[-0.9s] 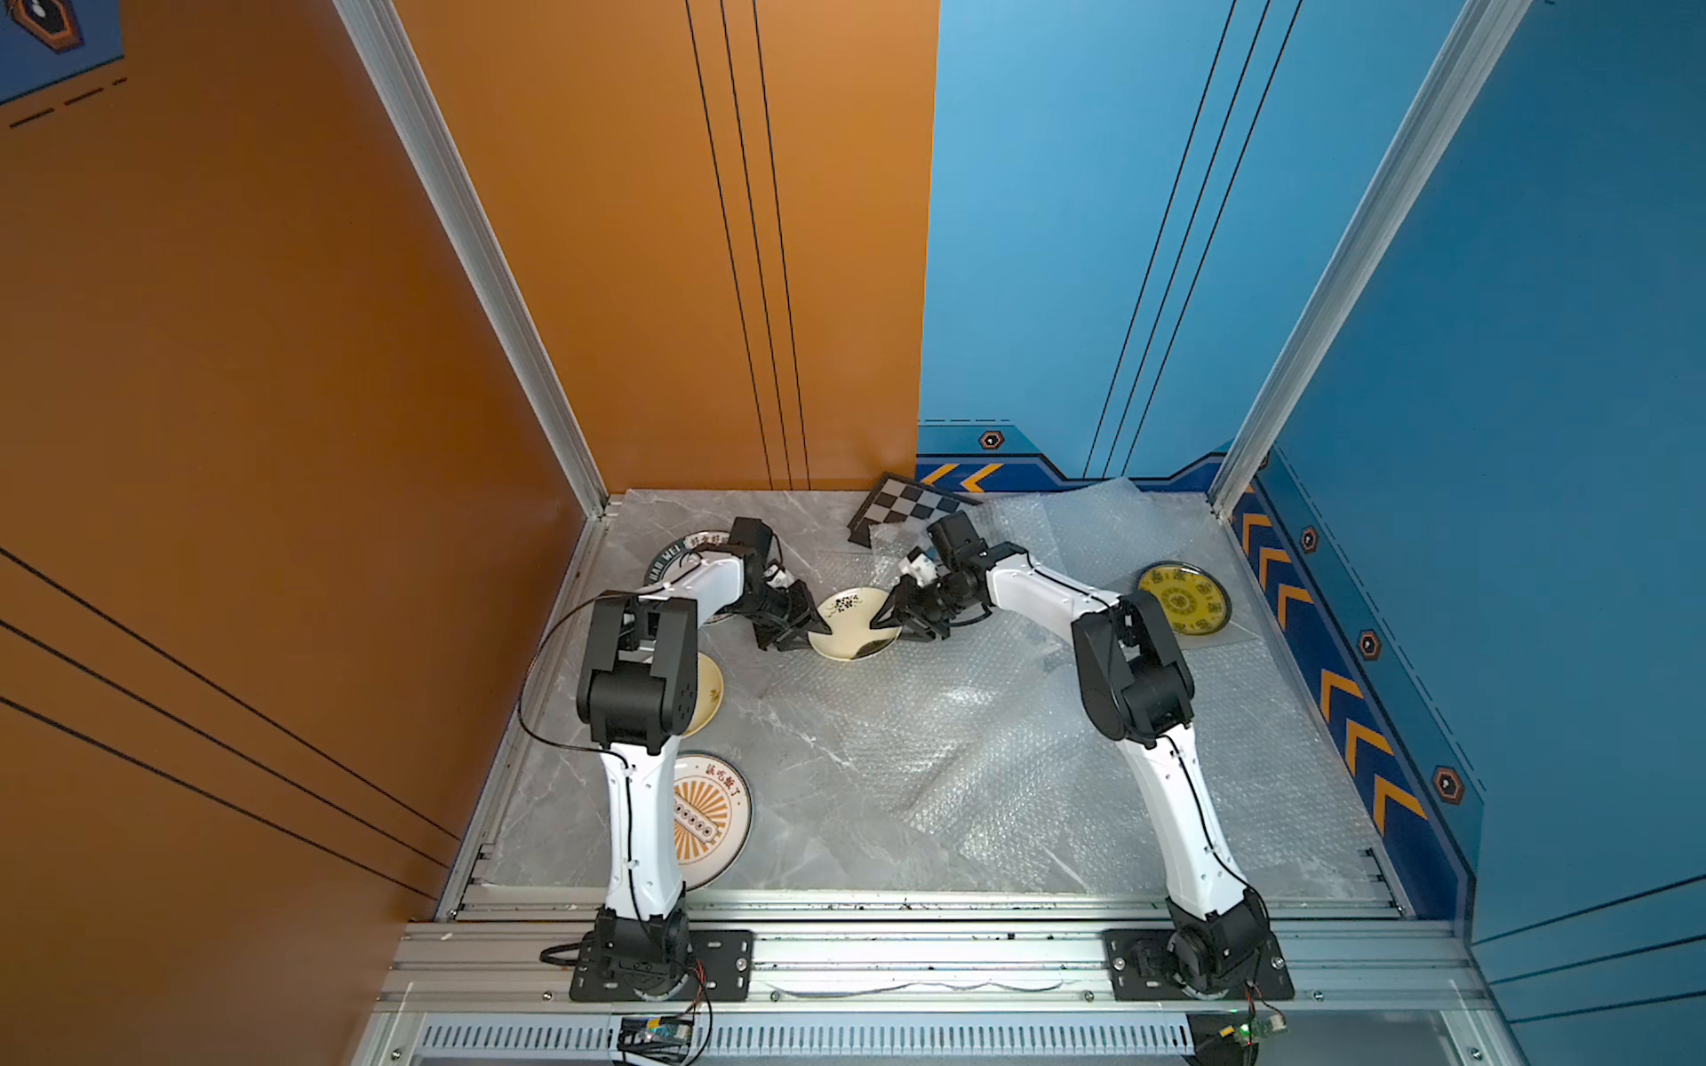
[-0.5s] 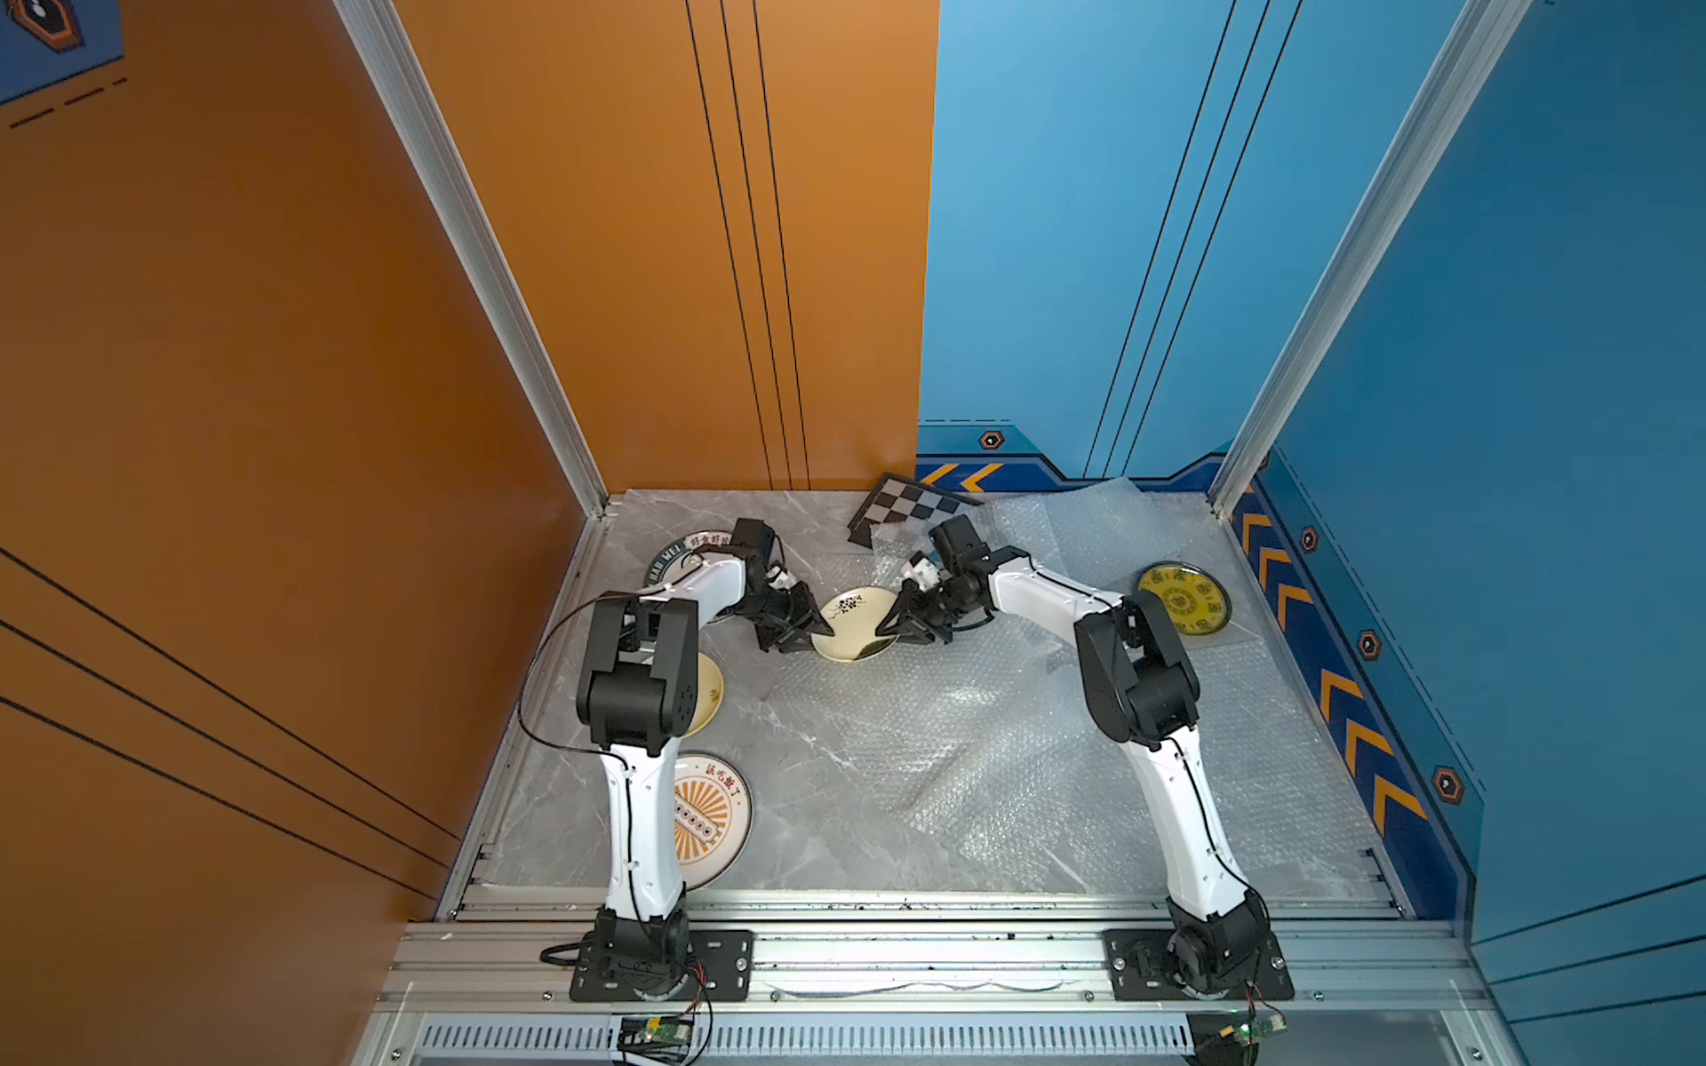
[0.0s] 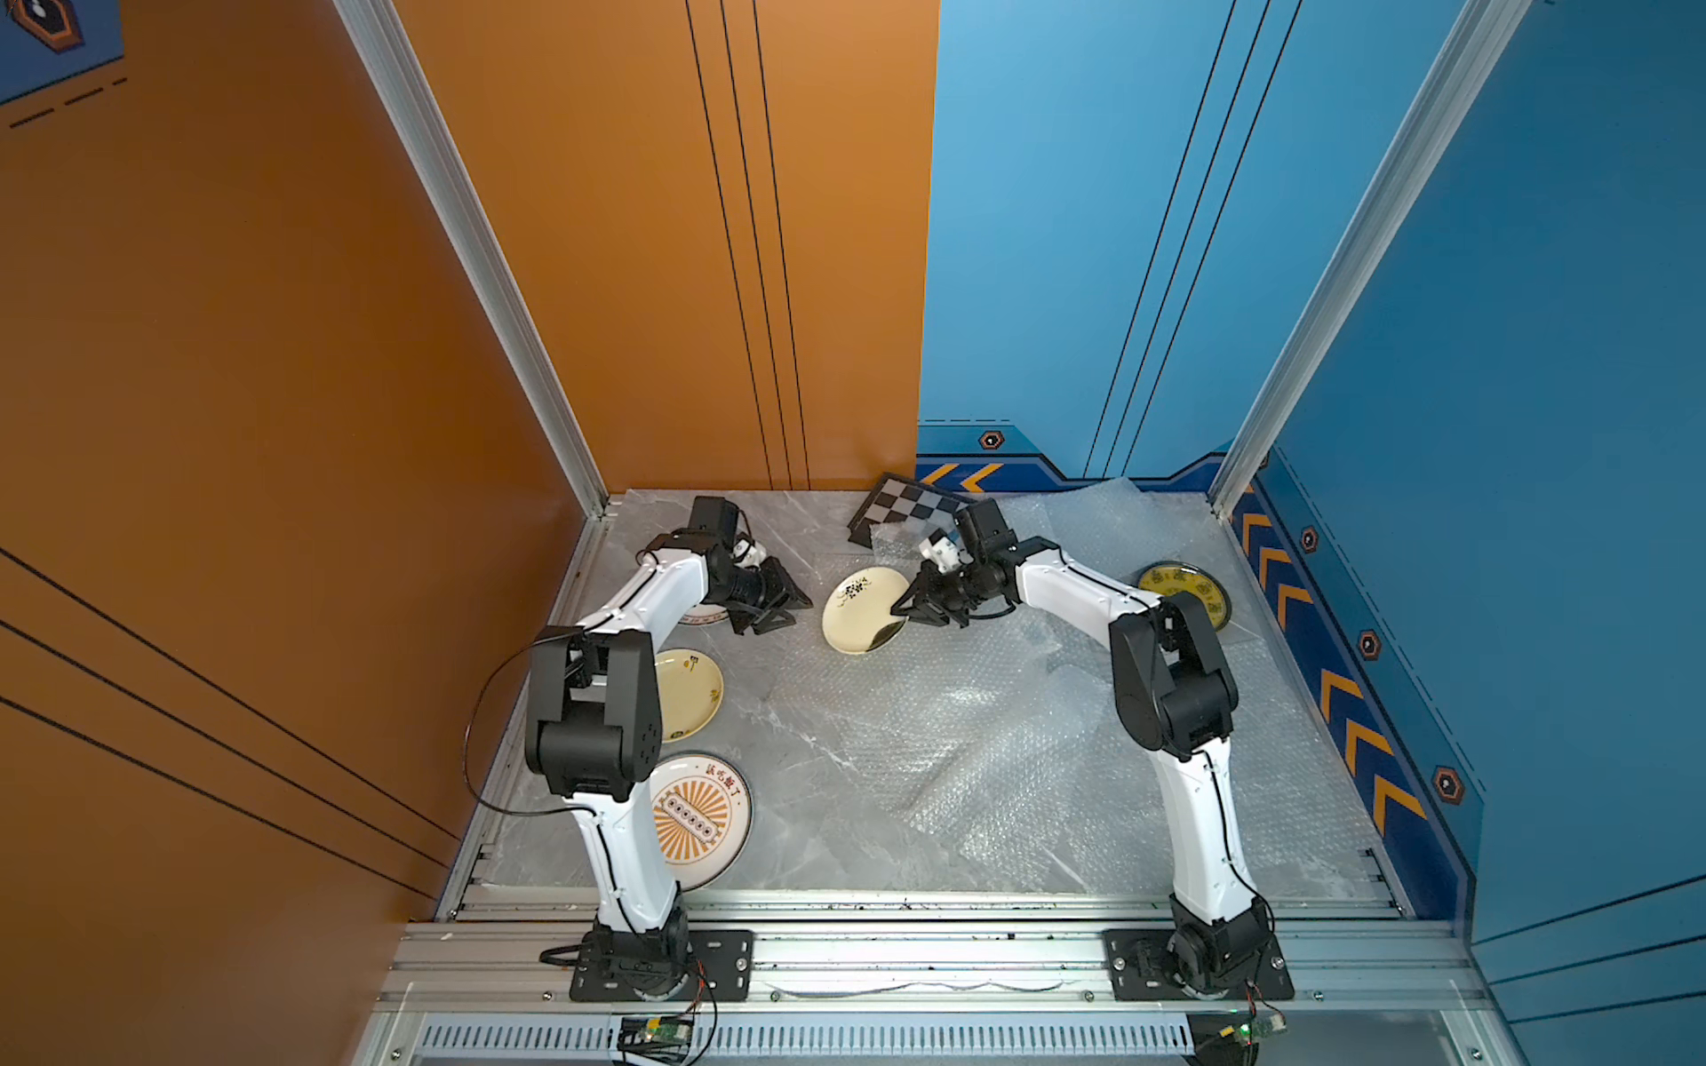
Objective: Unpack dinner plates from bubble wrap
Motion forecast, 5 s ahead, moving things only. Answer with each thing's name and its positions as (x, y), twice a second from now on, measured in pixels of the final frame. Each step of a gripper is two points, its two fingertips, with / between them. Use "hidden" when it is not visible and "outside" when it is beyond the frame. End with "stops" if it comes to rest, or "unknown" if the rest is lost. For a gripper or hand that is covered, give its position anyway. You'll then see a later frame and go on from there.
cream plate with dark patch: (866, 610) (858, 610) (808, 600) (813, 664) (837, 792) (824, 818) stops
robot's left gripper: (797, 619)/(813, 604) (766, 628)/(787, 607) (715, 634)/(737, 606) (711, 645)/(734, 616) (723, 652)/(746, 623) (726, 652)/(749, 623) (726, 652)/(749, 623) (726, 653)/(750, 624) (729, 648)/(752, 619) (732, 678)/(773, 629) (739, 715)/(788, 674)
robot's right gripper: (892, 610)/(897, 614) (887, 614)/(891, 617) (838, 603)/(842, 607) (842, 663)/(847, 666) (869, 776)/(874, 776) (857, 804)/(862, 803) (832, 786)/(851, 783) (837, 751)/(865, 748) (825, 677)/(855, 671) (839, 655)/(891, 645) (912, 656)/(971, 646)

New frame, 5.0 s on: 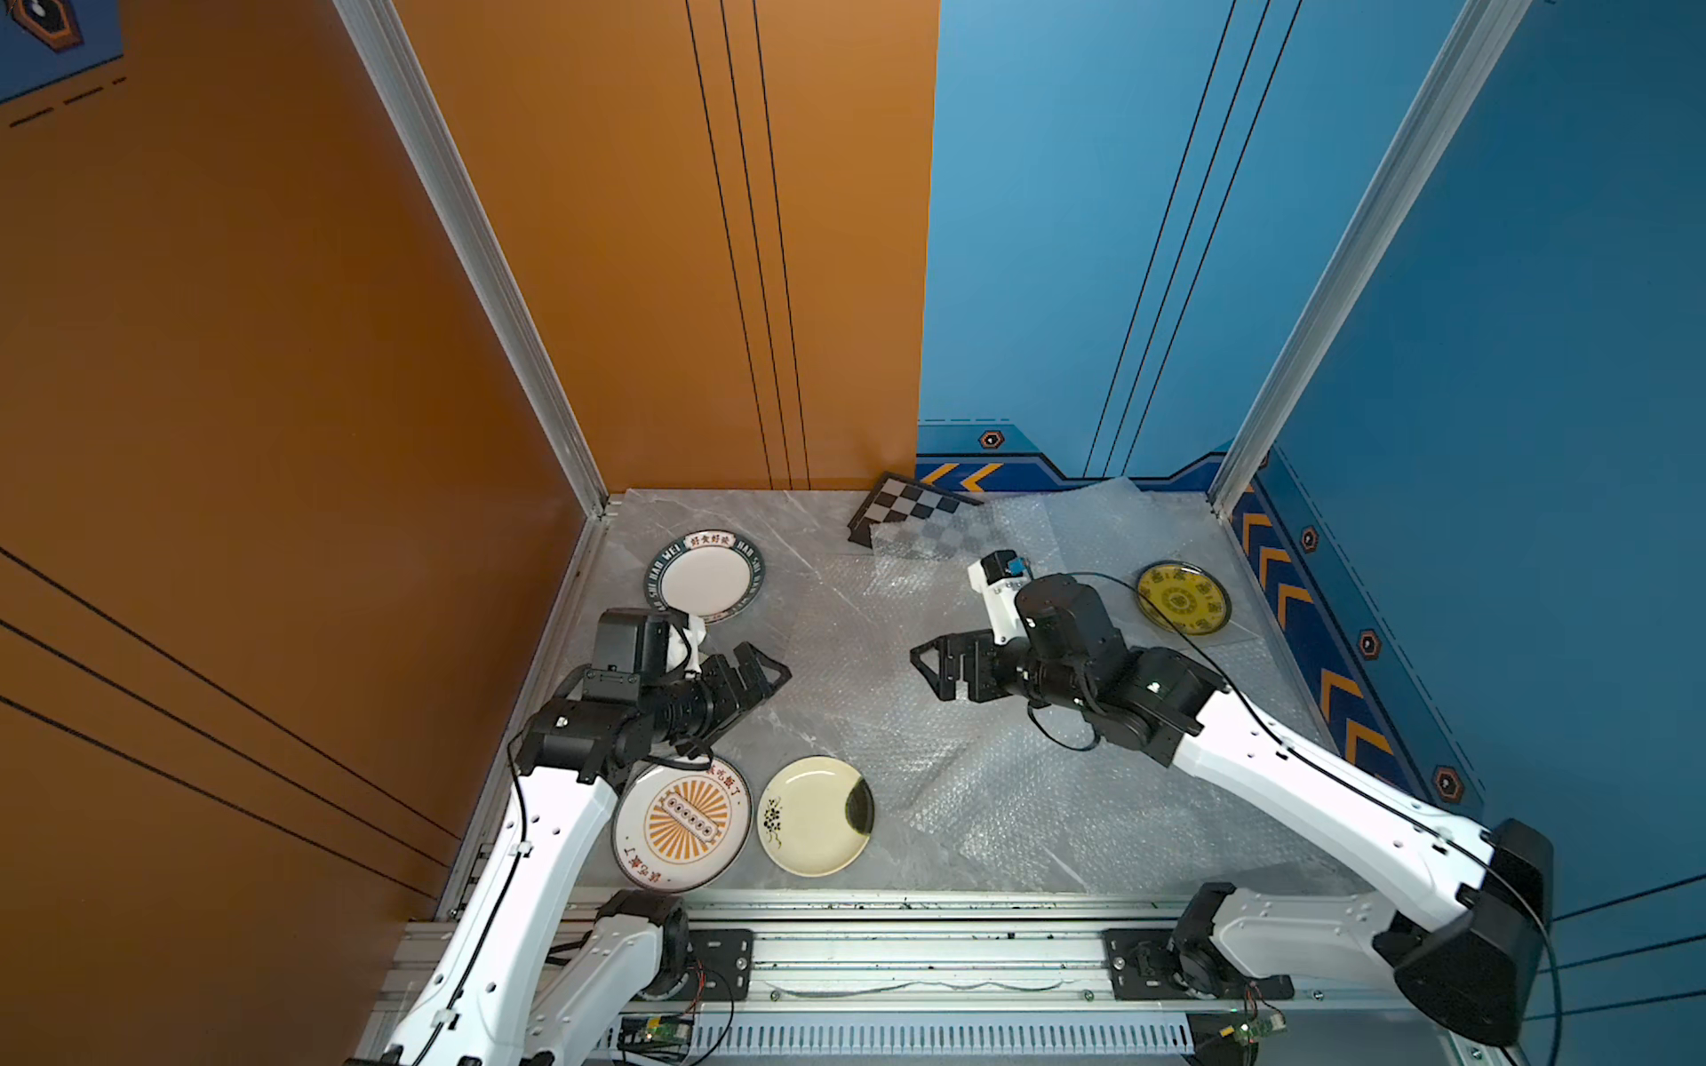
robot's left gripper: (739, 715)/(788, 674) (673, 708)/(742, 686) (646, 710)/(722, 692) (657, 686)/(728, 663) (649, 666)/(716, 645) (634, 657)/(701, 646) (649, 640)/(713, 631) (667, 650)/(729, 646) stops
robot's right gripper: (912, 656)/(971, 646) (1027, 623)/(1092, 633) (1101, 617)/(1163, 648) (1142, 622)/(1214, 645) (1120, 629)/(1183, 642) (1112, 620)/(1175, 630) (1110, 619)/(1173, 628) (1108, 625)/(1171, 634) (1098, 650)/(1162, 653) (1111, 637)/(1176, 643) (1126, 630)/(1193, 644)

